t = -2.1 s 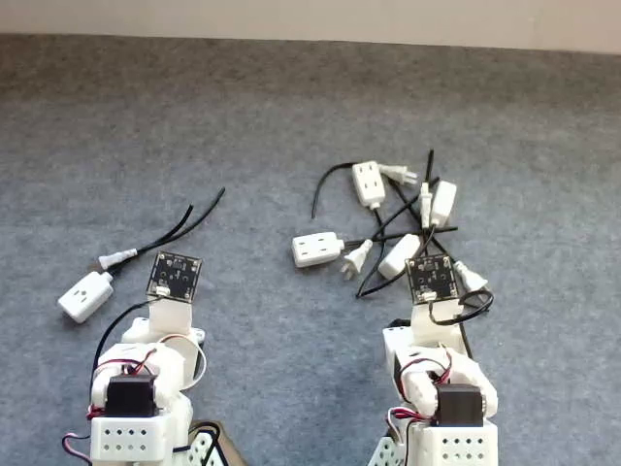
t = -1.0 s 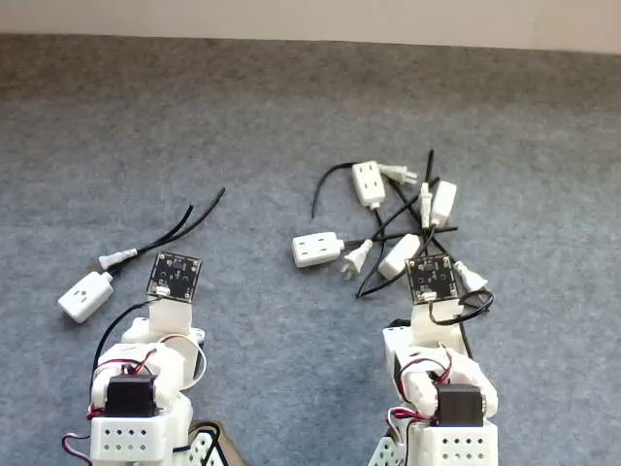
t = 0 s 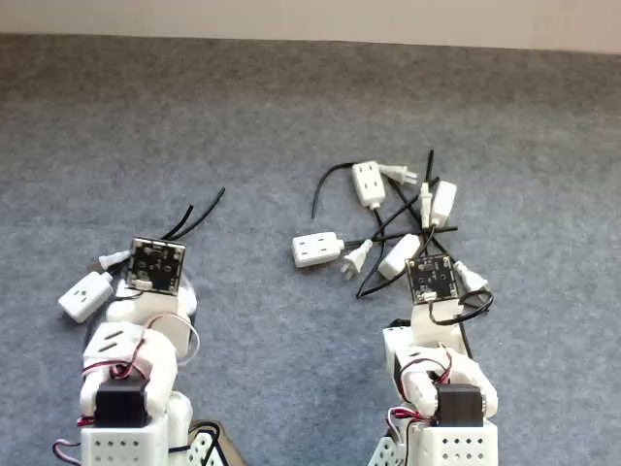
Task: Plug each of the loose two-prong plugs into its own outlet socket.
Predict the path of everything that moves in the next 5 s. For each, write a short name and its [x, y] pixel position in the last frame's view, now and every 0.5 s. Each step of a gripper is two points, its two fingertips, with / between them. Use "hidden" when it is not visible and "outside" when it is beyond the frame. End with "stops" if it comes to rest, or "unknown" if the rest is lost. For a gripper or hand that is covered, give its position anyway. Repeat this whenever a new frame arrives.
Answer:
white outlet socket with black cord: [86, 296] [86, 296] [86, 296] [86, 296] [86, 296] [90, 300] [100, 301] [124, 271] [152, 217] [183, 218] [217, 256]
white two-prong plug with black cord: [116, 258] [116, 258] [116, 258] [116, 258] [116, 258] [115, 257] [120, 253] [119, 246] [112, 232] [110, 226] [110, 226]
left gripper: [162, 289]/[153, 288] [137, 289]/[121, 280] [113, 289]/[89, 271] [77, 298]/[47, 268] [85, 304]/[55, 276] [93, 313]/[65, 282] [101, 318]/[80, 293] [123, 287]/[103, 264] [153, 230]/[134, 211] [181, 231]/[168, 211] [208, 271]/[205, 245]

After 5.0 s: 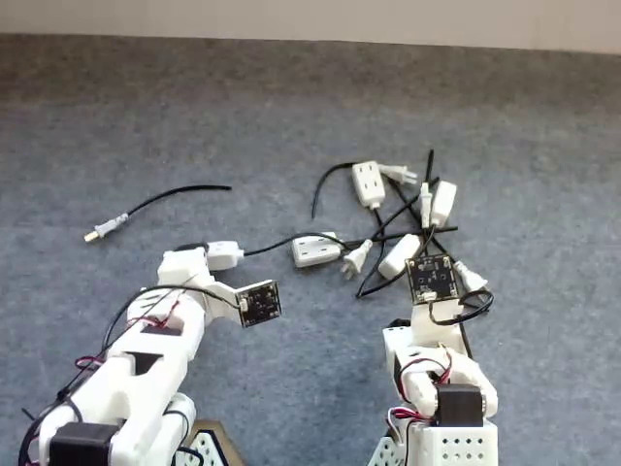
left gripper: [208, 271]/[205, 245] [208, 271]/[206, 242] [219, 275]/[213, 238] [245, 270]/[226, 224] [169, 238]/[141, 191] [118, 223]/[96, 197] [109, 232]/[91, 210] [108, 231]/[91, 209] [109, 232]/[90, 209] [113, 241]/[92, 217] [112, 240]/[92, 217]

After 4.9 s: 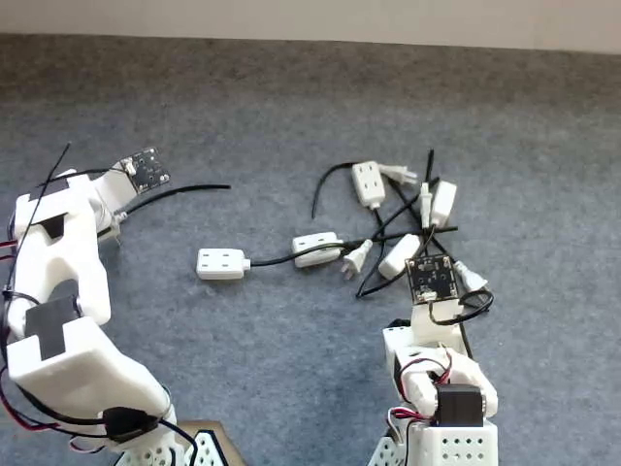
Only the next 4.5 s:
white two-prong plug with black cord: [109, 225] [109, 225] [114, 229] [110, 225] [109, 181] [134, 108] [175, 134] [236, 156] [258, 179] [250, 188]
left gripper: [112, 240]/[92, 217] [112, 241]/[94, 219] [111, 243]/[100, 228] [108, 238]/[99, 223] [108, 192]/[98, 180] [139, 118]/[125, 115] [185, 138]/[171, 145] [247, 154]/[232, 166] [268, 175]/[256, 187] [259, 182]/[249, 193]

